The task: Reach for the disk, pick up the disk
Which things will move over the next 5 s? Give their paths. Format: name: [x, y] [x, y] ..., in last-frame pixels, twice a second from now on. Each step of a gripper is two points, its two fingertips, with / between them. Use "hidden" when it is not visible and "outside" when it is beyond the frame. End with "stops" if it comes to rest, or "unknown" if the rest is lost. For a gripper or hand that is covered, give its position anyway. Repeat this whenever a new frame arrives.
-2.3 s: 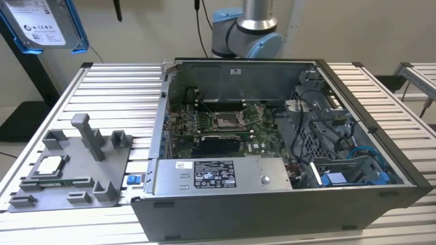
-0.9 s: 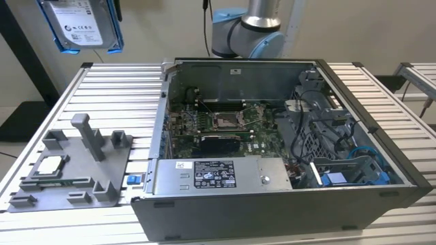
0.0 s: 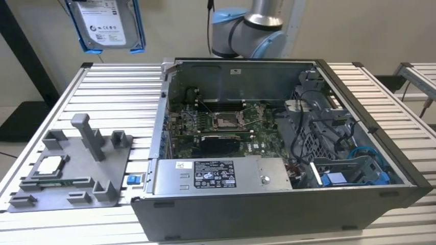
hard disk in blue caddy: [104, 16] [118, 16] [130, 16] [142, 16] [157, 17] [172, 17] [186, 17] [199, 17] [212, 17] [225, 17] [238, 17]
gripper: outside outside outside outside outside outside outside [185, 0]/[185, 0] [199, 1]/[199, 1] [213, 1]/[213, 1] [226, 1]/[226, 1]

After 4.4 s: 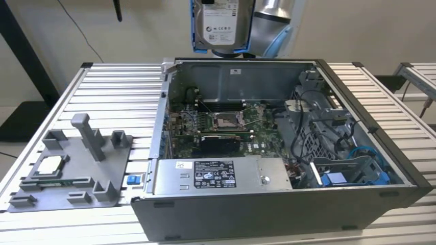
hard disk in blue caddy: [223, 17] [235, 17] [248, 17] [260, 18] [272, 18] [285, 18] [296, 18] [308, 18] [318, 18] [326, 18] [334, 18]
gripper: [210, 1]/[210, 1] [223, 1]/[223, 1] [237, 2]/[237, 2] [250, 2]/[250, 2] [263, 2]/[263, 2] [275, 3]/[275, 3] [288, 3]/[288, 3] [300, 4]/[300, 4] [312, 4]/[312, 4] [323, 5]/[323, 5] [329, 5]/[329, 5]

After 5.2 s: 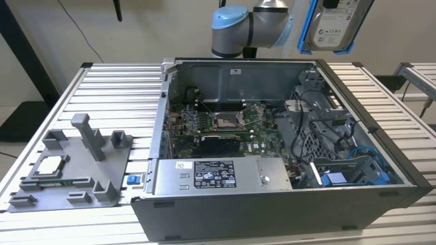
hard disk in blue caddy: [337, 18] [337, 19] [338, 19] [338, 19] [340, 20] [342, 22] [345, 24] [346, 25] stops
gripper: [329, 5]/[329, 5] [329, 5]/[329, 5] [329, 5]/[329, 5] [330, 6]/[330, 6] [333, 8]/[333, 8] [335, 10]/[335, 10] [338, 12]/[338, 12] stops

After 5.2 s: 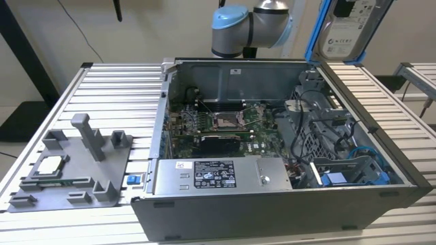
hard disk in blue caddy: [349, 27] [355, 32] [360, 39] [365, 47] [370, 55] [375, 63] [379, 73] [381, 84] [382, 95] [384, 106] [386, 112]
gripper: [340, 14]/[340, 14] [346, 19]/[346, 19] [353, 26]/[353, 26] [358, 35]/[358, 35] [362, 43]/[362, 43] [369, 52]/[369, 52] [374, 64]/[374, 64] [381, 77]/[381, 77] [386, 89]/[386, 89] [378, 97]/[378, 97] [380, 103]/[380, 103]

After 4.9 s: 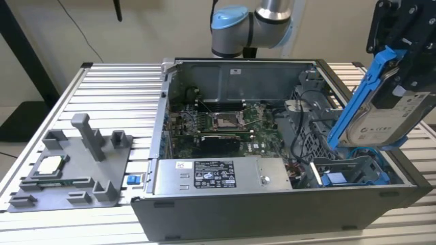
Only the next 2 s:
hard disk in blue caddy: [385, 111] [387, 117] [388, 122] [387, 127] [386, 131]
gripper: [379, 102]/[379, 102] [380, 108]/[380, 108] [380, 113]/[380, 113] [382, 120]/[382, 120] [380, 124]/[380, 124]

